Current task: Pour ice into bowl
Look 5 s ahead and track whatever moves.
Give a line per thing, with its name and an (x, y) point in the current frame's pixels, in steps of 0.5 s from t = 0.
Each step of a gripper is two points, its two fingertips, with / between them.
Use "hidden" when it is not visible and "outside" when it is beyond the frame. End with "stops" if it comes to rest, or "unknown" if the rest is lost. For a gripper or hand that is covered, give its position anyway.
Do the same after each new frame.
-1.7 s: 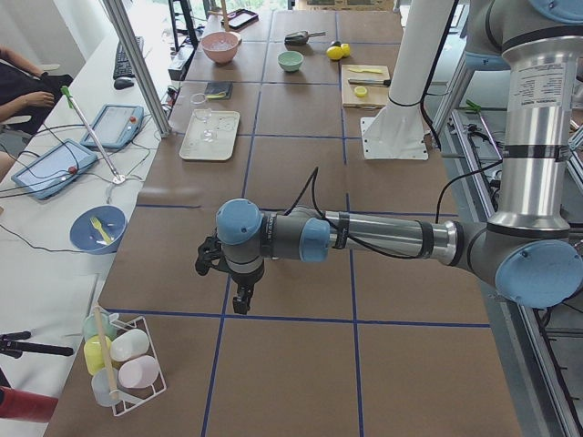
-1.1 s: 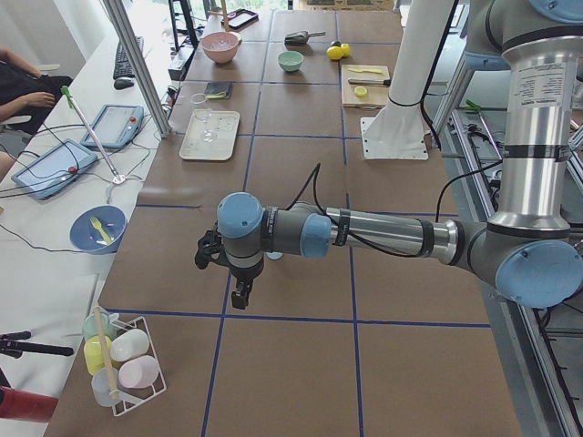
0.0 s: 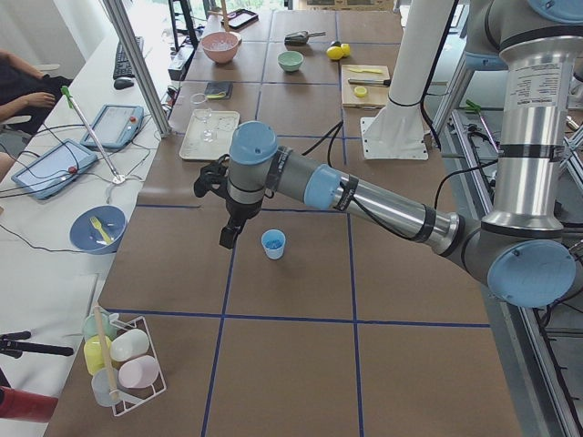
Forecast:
green bowl: (291, 61) (291, 61) (291, 61) (291, 61) (291, 61) (291, 61) (291, 61) (291, 61) (287, 66) (282, 72) (279, 83)
robot's left gripper: (230, 243)/(247, 217) (240, 216)/(254, 190) (269, 224)/(276, 198) (277, 230)/(283, 205) (274, 223)/(281, 199) (277, 221)/(284, 197) (280, 223)/(286, 199) (281, 224)/(287, 199) (283, 222)/(288, 198) (291, 226)/(295, 202) (294, 249)/(295, 224)
robot's right gripper: (287, 7)/(288, 1) (287, 9)/(287, 2) (287, 10)/(288, 4) (292, 20)/(293, 14) (293, 38)/(295, 32) (294, 51)/(296, 45) (292, 56)/(294, 50) (293, 57)/(293, 55) (293, 56)/(293, 55) (285, 58)/(285, 58) (282, 80)/(282, 80)

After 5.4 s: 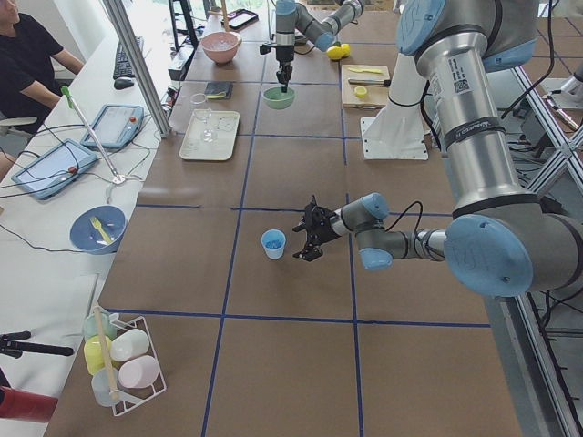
light blue cup: (273, 244) (273, 244) (271, 244) (269, 243) (265, 239) (259, 220) (253, 200) (255, 184) (264, 172) (277, 163) (284, 158)
green bowl: (279, 97) (282, 107) (285, 116) (287, 123) (289, 131) (289, 141) (289, 152) (289, 158) stops
robot's left gripper: (294, 255)/(294, 232) (287, 258)/(287, 235) (282, 255)/(282, 233) (272, 259)/(272, 238) (260, 251)/(261, 234) (247, 231)/(250, 217) (243, 210)/(247, 195) (246, 194)/(251, 179) (255, 176)/(261, 162) (267, 165)/(273, 157) (277, 153)/(281, 154)
robot's right gripper: (285, 92)/(285, 92) (288, 102)/(289, 102) (289, 114)/(289, 113) (292, 120)/(293, 120) (295, 123)/(295, 122) (297, 131)/(297, 131) (295, 147)/(295, 146) (290, 149)/(293, 144) (280, 129)/(287, 121) (284, 110)/(290, 103) (284, 106)/(290, 99)

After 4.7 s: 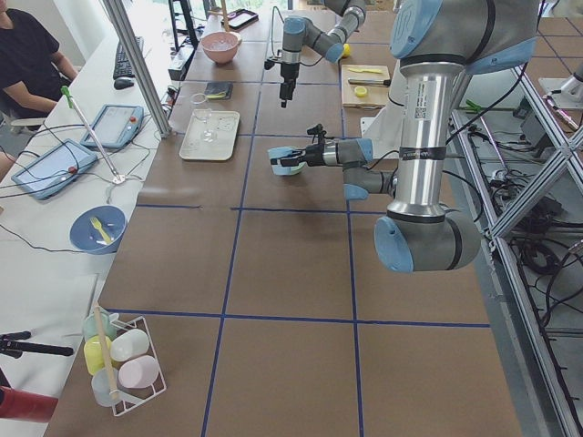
light blue cup: (281, 160) (286, 157) (290, 153) (291, 150) (291, 149) (291, 147) (291, 146) (291, 145) (289, 151) (286, 160) (285, 175)
robot's left gripper: (271, 162)/(276, 157) (280, 147)/(283, 151) (285, 142)/(286, 151) (285, 143)/(286, 157) (285, 140)/(285, 156) (285, 139)/(285, 155) (285, 138)/(285, 154) (284, 135)/(285, 152) (284, 133)/(286, 149) (281, 142)/(285, 156) (275, 166)/(284, 175)

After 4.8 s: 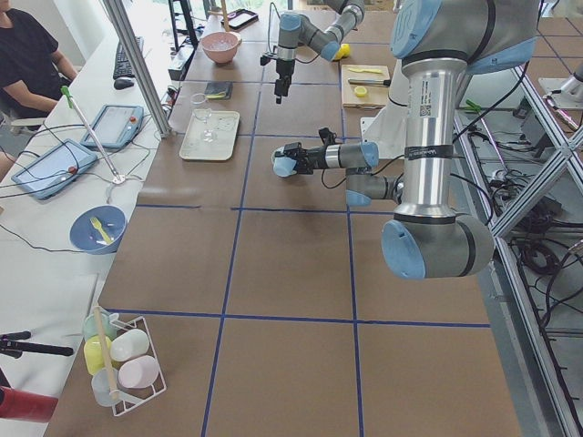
light blue cup: (284, 165) (288, 194) (291, 220) (290, 220) (288, 221) (285, 223) (282, 225) (280, 227) (278, 231) stops
green bowl: (289, 160) (289, 160) (289, 160) (289, 160) (289, 160) (289, 160) (289, 160) (286, 157) (280, 148) (274, 138) (270, 122)
robot's left gripper: (276, 155)/(283, 166) (277, 190)/(287, 194) (279, 222)/(288, 217) (280, 234)/(287, 221) (281, 229)/(285, 213) (277, 232)/(280, 216) (274, 235)/(277, 219) (273, 236)/(276, 220) (271, 242)/(273, 226) stops
robot's right gripper: (279, 104)/(285, 97) (279, 104)/(286, 97) (281, 105)/(287, 98) (283, 107)/(289, 100) (282, 120)/(288, 113) (283, 137)/(288, 128) (286, 151)/(291, 140) (290, 154)/(293, 147) (288, 151)/(289, 150) (278, 134)/(279, 134) (275, 102)/(275, 102)

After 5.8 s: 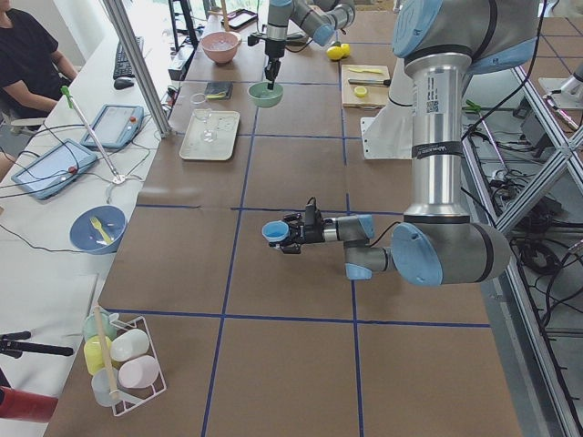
green bowl: (265, 94) (271, 83) (277, 73) (283, 67) (287, 63) (292, 59) stops
robot's left gripper: (269, 243)/(270, 227) (269, 246)/(271, 229) (270, 248)/(272, 229) (268, 249)/(271, 228) (266, 246)/(269, 224) (264, 238)/(268, 217) (249, 228)/(256, 208) (234, 220)/(244, 202) (223, 221)/(238, 205) (207, 233)/(227, 219) (195, 244)/(216, 225)
robot's right gripper: (271, 89)/(271, 89) (272, 83)/(272, 82) (280, 68)/(280, 68) (288, 61)/(288, 60) (289, 57)/(289, 57) (292, 54)/(292, 53) (296, 50)/(296, 49) (293, 51)/(293, 51) (292, 54)/(292, 54) (292, 50)/(292, 44) (291, 32)/(289, 23)

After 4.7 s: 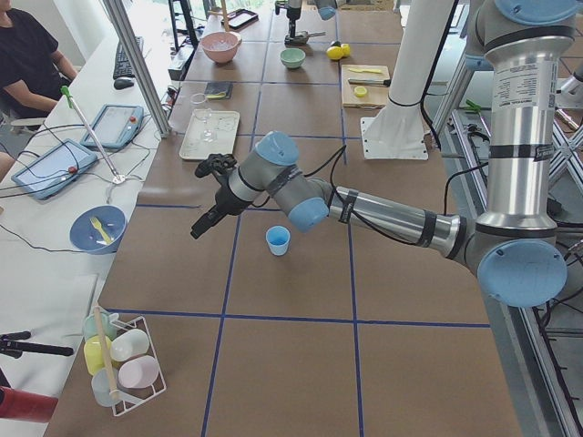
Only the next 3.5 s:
robot's left gripper: (196, 236)/(217, 220) (205, 251)/(224, 229) (233, 278)/(245, 250) (254, 304)/(262, 273) (254, 312)/(261, 280) (246, 315)/(252, 282) stops
robot's right gripper: (291, 44)/(291, 35) (292, 25)/(290, 17) (293, 16)/(292, 9) (293, 15)/(292, 7) (293, 14)/(292, 7) (291, 11)/(291, 4) (292, 4)/outside (291, 2)/outside

